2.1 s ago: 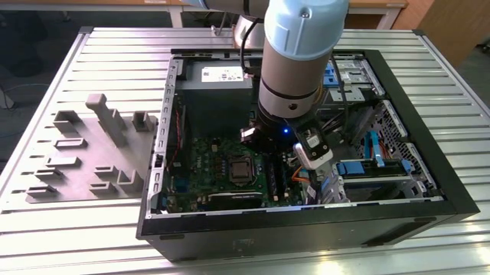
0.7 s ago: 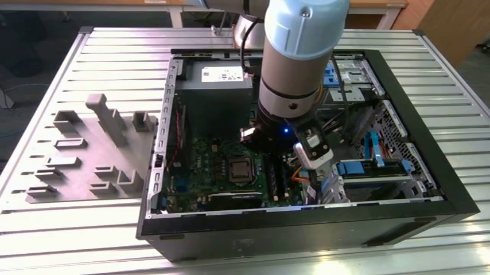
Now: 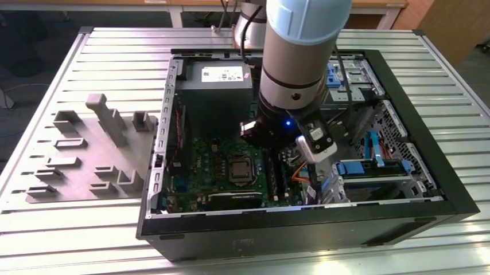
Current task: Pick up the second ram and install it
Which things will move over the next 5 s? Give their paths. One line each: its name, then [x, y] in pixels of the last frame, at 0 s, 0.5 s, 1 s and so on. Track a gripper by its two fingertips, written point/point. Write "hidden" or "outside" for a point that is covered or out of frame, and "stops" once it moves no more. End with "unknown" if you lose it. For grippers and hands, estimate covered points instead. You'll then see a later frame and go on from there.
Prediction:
gripper: [274, 157]/[270, 157] [275, 154]/[270, 155] [275, 154]/[270, 154] [273, 154]/[272, 154] [273, 154]/[272, 154] [273, 154]/[272, 154] [273, 154]/[272, 154] [272, 152]/[272, 152] [272, 150]/[271, 150] [271, 147]/[271, 147] [270, 143]/[270, 143]

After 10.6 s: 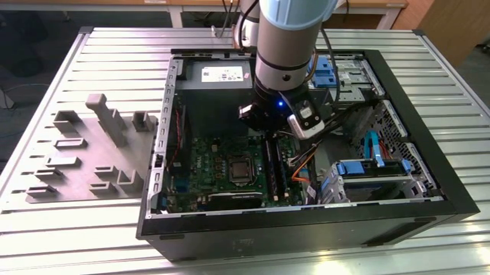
gripper: [268, 140]/[267, 140] [268, 137]/[268, 137] [268, 136]/[268, 136] [269, 138]/[268, 138] [269, 141]/[269, 141] [270, 146]/[270, 146] [271, 150]/[270, 150] [271, 155]/[271, 155] [272, 161]/[272, 161] [273, 166]/[273, 166] [274, 171]/[274, 171]

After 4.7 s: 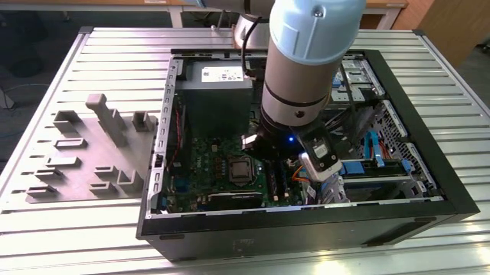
gripper: [273, 168]/[273, 168] [274, 172]/[274, 172] [274, 175]/[274, 175] [274, 177]/[274, 177] stops

